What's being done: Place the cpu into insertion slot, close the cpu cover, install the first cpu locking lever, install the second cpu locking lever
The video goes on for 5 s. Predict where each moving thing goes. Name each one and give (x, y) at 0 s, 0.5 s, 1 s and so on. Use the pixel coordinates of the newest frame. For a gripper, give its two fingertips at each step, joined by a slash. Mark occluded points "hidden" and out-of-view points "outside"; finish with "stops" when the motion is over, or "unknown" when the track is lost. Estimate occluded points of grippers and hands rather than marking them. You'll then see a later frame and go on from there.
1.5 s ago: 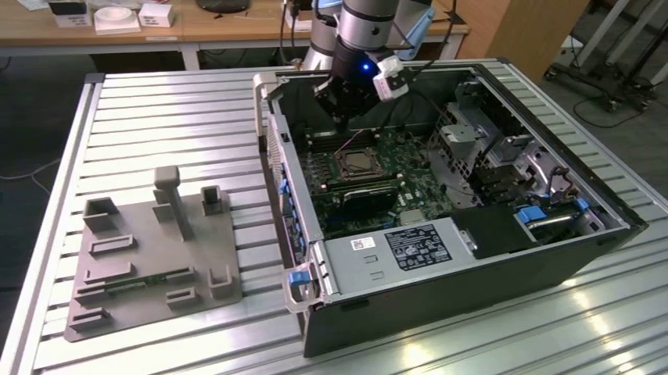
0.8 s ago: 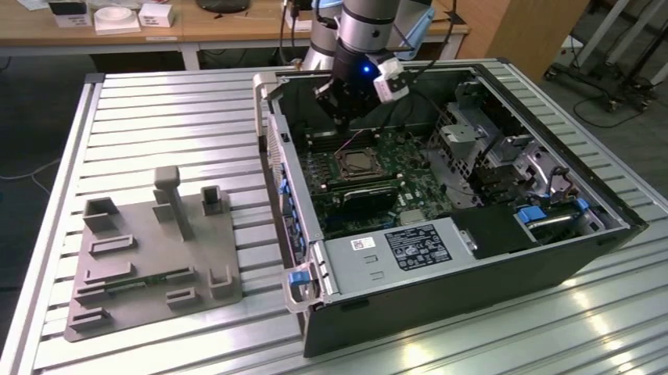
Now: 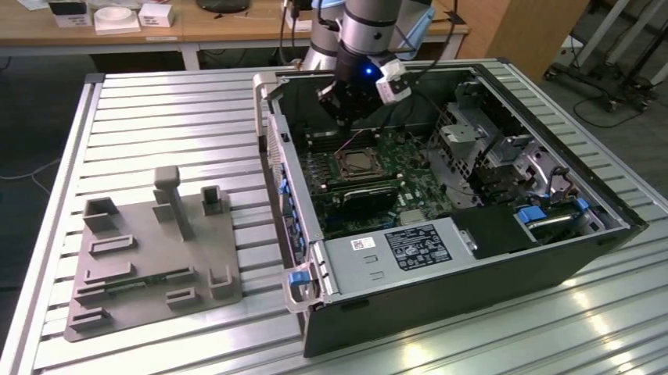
gripper: (345, 134)/(345, 134) (347, 135)/(347, 135) (348, 136)/(348, 136) (349, 137)/(349, 137) (350, 138)/(350, 138) (351, 139)/(351, 139) (352, 141)/(352, 141) stops

